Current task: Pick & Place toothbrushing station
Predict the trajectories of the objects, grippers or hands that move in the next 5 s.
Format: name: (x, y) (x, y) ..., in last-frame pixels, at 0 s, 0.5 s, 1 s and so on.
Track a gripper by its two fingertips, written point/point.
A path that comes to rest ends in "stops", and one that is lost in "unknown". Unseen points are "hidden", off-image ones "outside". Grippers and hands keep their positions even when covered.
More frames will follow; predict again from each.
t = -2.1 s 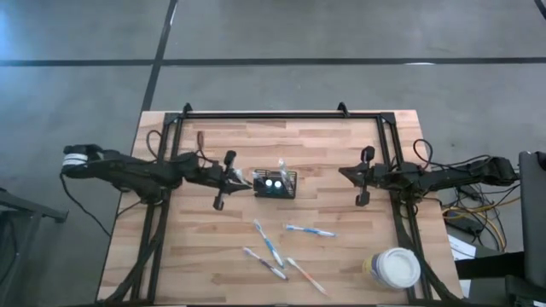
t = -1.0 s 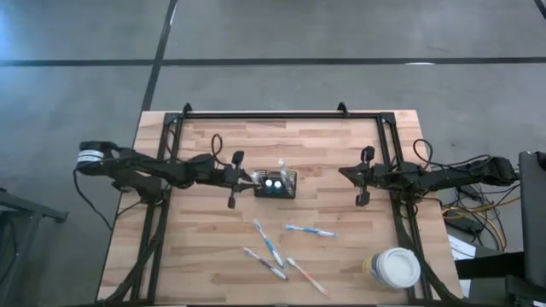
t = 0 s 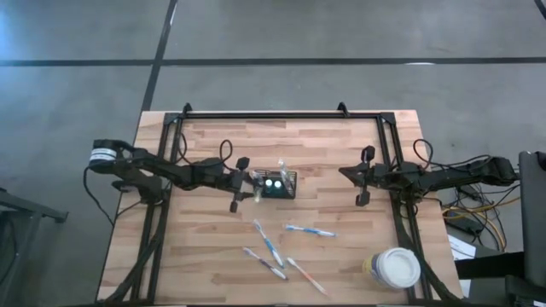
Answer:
robot's left gripper: (267, 185)/(265, 193) (270, 177)/(268, 190) (266, 174)/(263, 187) (246, 159)/(245, 174) (202, 163)/(202, 166) (215, 175)/(215, 175) stops
robot's right gripper: (339, 170)/(339, 169) (339, 170)/(339, 169) (339, 170)/(339, 169) (339, 170)/(339, 169) (339, 170)/(339, 169) (336, 172)/(336, 172) (336, 172)/(336, 172) (326, 176)/(326, 176) (312, 204)/(312, 199) (312, 230)/(311, 219) (313, 238)/(313, 227)

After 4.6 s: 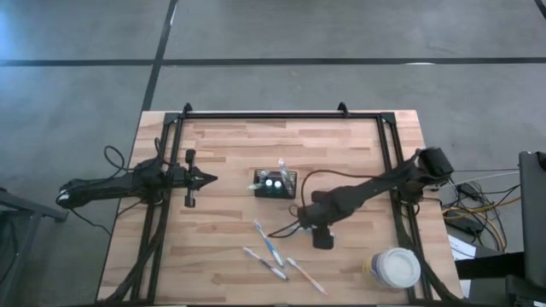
blue and white toothbrush: (311, 230) (311, 230) (309, 230) (302, 227) (301, 217) (314, 196) (313, 183) (287, 181) (278, 178) (275, 175) (252, 172)
robot's left gripper: (217, 178)/(217, 179) (217, 178)/(217, 179) (217, 178)/(217, 179) (216, 177)/(216, 178) (213, 173)/(213, 173) (214, 168)/(214, 168) (242, 157)/(242, 160) (273, 161)/(269, 178) (283, 163)/(278, 180) (281, 171)/(280, 172) (256, 165)/(255, 167)
robot's right gripper: (313, 232)/(313, 221) (314, 241)/(313, 229) (316, 238)/(315, 231) (310, 233)/(310, 232) (295, 222)/(295, 221) (309, 194)/(309, 193) (305, 185)/(305, 184) (283, 181)/(283, 180) (278, 175)/(278, 174) (278, 176)/(278, 174) (297, 172)/(296, 160)

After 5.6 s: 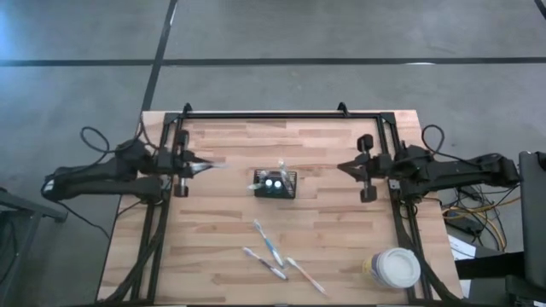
blue and white toothbrush: (209, 166) (207, 171) (206, 176) (206, 178) (221, 173) (239, 167) (252, 167) (259, 171) (263, 175) stops
robot's left gripper: (210, 161)/(210, 163) (205, 168)/(205, 169) (208, 174)/(208, 175) (206, 176)/(206, 177) (199, 164)/(199, 166) (237, 158)/(237, 159) (256, 158)/(256, 159) (263, 164)/(263, 165) (268, 168)/(268, 170) (269, 169)/(269, 171) (268, 163)/(267, 175)

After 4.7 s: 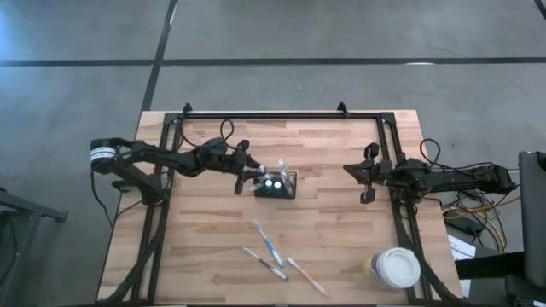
robot's left gripper: (268, 166)/(268, 172) (268, 158)/(267, 174) (260, 149)/(259, 168) (224, 147)/(223, 164) (199, 160)/(199, 160) (214, 171)/(214, 171) (217, 176)/(217, 177) stops
robot's right gripper: (343, 167)/(343, 167) (343, 167)/(343, 167) (342, 168)/(342, 167) (342, 168)/(342, 168) (342, 168)/(342, 168) (343, 167)/(343, 167) (343, 166)/(343, 166) (318, 175)/(318, 175) (282, 208)/(282, 208) (285, 245)/(285, 243) (296, 272)/(300, 260)

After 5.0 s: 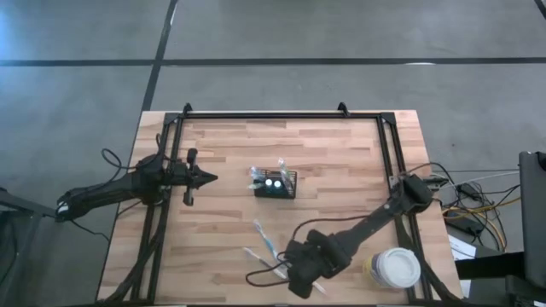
orange and white toothbrush: (308, 276) (308, 276) (306, 274) (304, 271) (302, 250) (318, 216) (345, 190) (356, 184) (361, 183) (345, 179) (324, 174)
robot's right gripper: (296, 272)/(300, 260) (300, 276)/(305, 264) (301, 274)/(305, 263) (303, 266)/(304, 265) (302, 253)/(303, 252) (308, 212)/(308, 210) (336, 189)/(337, 188) (351, 185)/(351, 183) (357, 184)/(357, 182) (372, 170)/(372, 169) (359, 170)/(359, 169)

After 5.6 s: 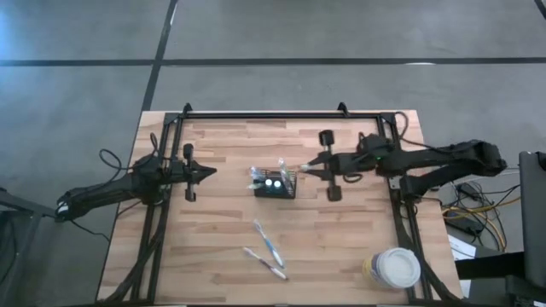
orange and white toothbrush: (299, 168) (291, 172) (286, 176) (285, 178) stops
robot's right gripper: (300, 169)/(300, 168) (294, 174)/(294, 173) (286, 177)/(286, 176) (287, 179)/(287, 178) (287, 183)/(287, 182) (289, 186)/(289, 178) (295, 182)/(296, 171) (325, 161)/(326, 155) (352, 162)/(352, 162) (349, 167)/(349, 167) (349, 168)/(349, 168)

